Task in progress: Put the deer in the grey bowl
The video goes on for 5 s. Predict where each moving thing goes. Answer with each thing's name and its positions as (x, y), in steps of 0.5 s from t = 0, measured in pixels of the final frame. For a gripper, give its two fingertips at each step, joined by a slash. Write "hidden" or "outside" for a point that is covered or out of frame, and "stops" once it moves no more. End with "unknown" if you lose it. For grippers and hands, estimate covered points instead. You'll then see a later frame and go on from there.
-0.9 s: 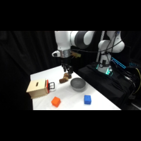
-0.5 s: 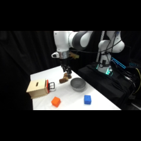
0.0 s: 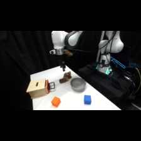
brown plush deer: (66, 78) (66, 78) (66, 78) (66, 78) (66, 78) (66, 78) (65, 75) (66, 69) (70, 70) (75, 77) (76, 83)
gripper: (61, 67)/(64, 71) (61, 69)/(63, 72) (62, 74)/(65, 77) (63, 78)/(66, 82) (64, 80)/(66, 82) (64, 81)/(65, 82) (63, 76)/(64, 77) (64, 70)/(64, 71) (69, 70)/(70, 71) (76, 78)/(77, 78) (74, 81)/(78, 84)

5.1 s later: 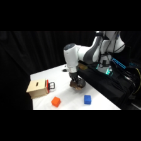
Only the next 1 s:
gripper: (73, 81)/(78, 85) (71, 78)/(77, 83) (71, 70)/(77, 74)

